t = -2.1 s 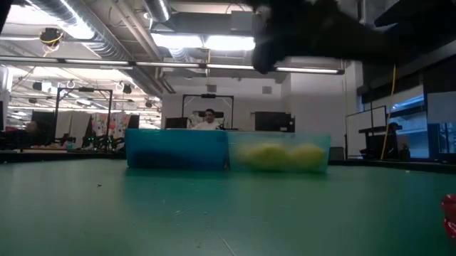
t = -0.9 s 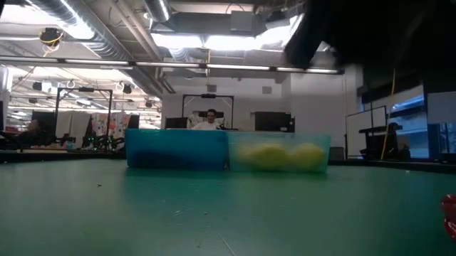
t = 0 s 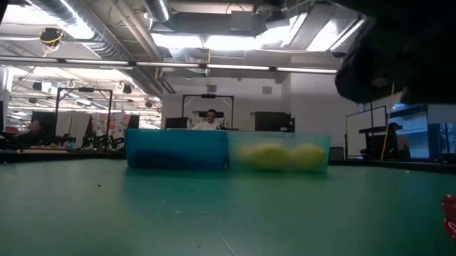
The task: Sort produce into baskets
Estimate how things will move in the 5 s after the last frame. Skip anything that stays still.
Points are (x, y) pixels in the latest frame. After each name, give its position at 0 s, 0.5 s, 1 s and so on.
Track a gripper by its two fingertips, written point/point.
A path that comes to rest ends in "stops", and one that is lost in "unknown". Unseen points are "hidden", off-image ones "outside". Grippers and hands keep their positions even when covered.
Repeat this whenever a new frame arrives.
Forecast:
wrinkled red pepper: (453, 216) (446, 215) (412, 202) (372, 197) stops
small red produce: hidden hidden hidden hidden (344, 174) (343, 167) (319, 129) (283, 94) (269, 109) (254, 124) hidden
robot's left gripper: outside outside outside (367, 180)/(399, 197) (343, 177)/(373, 188) (349, 186)/(366, 194) (342, 125)/(356, 125) (270, 89)/(276, 90) (250, 111)/(256, 110) (254, 129)/(260, 130) (259, 126)/(271, 123)
robot's right gripper: (379, 14)/(375, 38) (379, 15)/(376, 38) (381, 14)/(377, 39) (382, 16)/(377, 40) (382, 17)/(378, 41) (382, 18)/(378, 41) (383, 19)/(378, 42) (383, 21)/(379, 43) stops

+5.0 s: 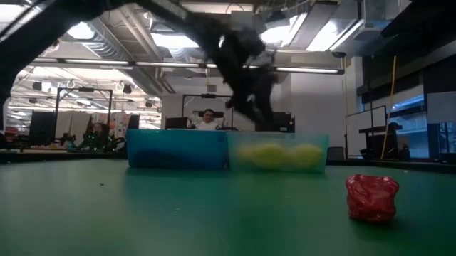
robot's left gripper: (259, 126)/(271, 123) outside outside (137, 41)/outside (168, 106)/(182, 69) (193, 97)/(192, 54) (282, 59)/(297, 20) (346, 127)/(417, 118) (344, 142)/(426, 132) (333, 196)/(405, 210) (342, 198)/(384, 206)
robot's right gripper: (387, 21)/(381, 45) (387, 21)/(381, 45) (389, 24)/(382, 47) (387, 24)/(381, 46) (385, 24)/(381, 46) (381, 23)/(378, 45) (375, 24)/(375, 43) (374, 27)/(374, 46) (374, 30)/(374, 49) stops

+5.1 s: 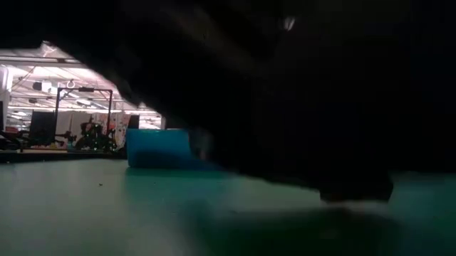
robot's left gripper: (348, 190)/(387, 195) (324, 58)/(341, 51) (260, 48)/(267, 46) (240, 92)/(246, 90) (246, 115)/(255, 112) (253, 74)/(261, 58) outside outside (114, 27)/outside (107, 32)/(88, 6) (107, 58)/(90, 37)
robot's right gripper: (374, 31)/(374, 50) (374, 31)/(374, 49) (375, 34)/(375, 51) (377, 37)/(376, 53) (376, 39)/(376, 54) (372, 29)/(373, 46) (373, 7)/(371, 30) outside outside/(400, 4) (440, 4)/(397, 36) (443, 8)/(398, 35)

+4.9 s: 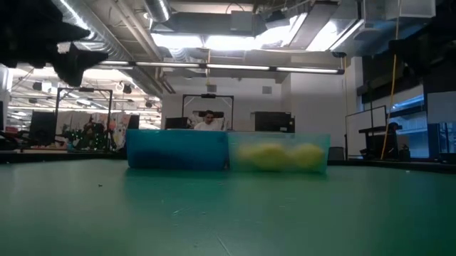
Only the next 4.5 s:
robot's left gripper: (107, 52)/(88, 30) (86, 39)/(50, 9) (86, 11)/outside (84, 42)/(47, 10) stops

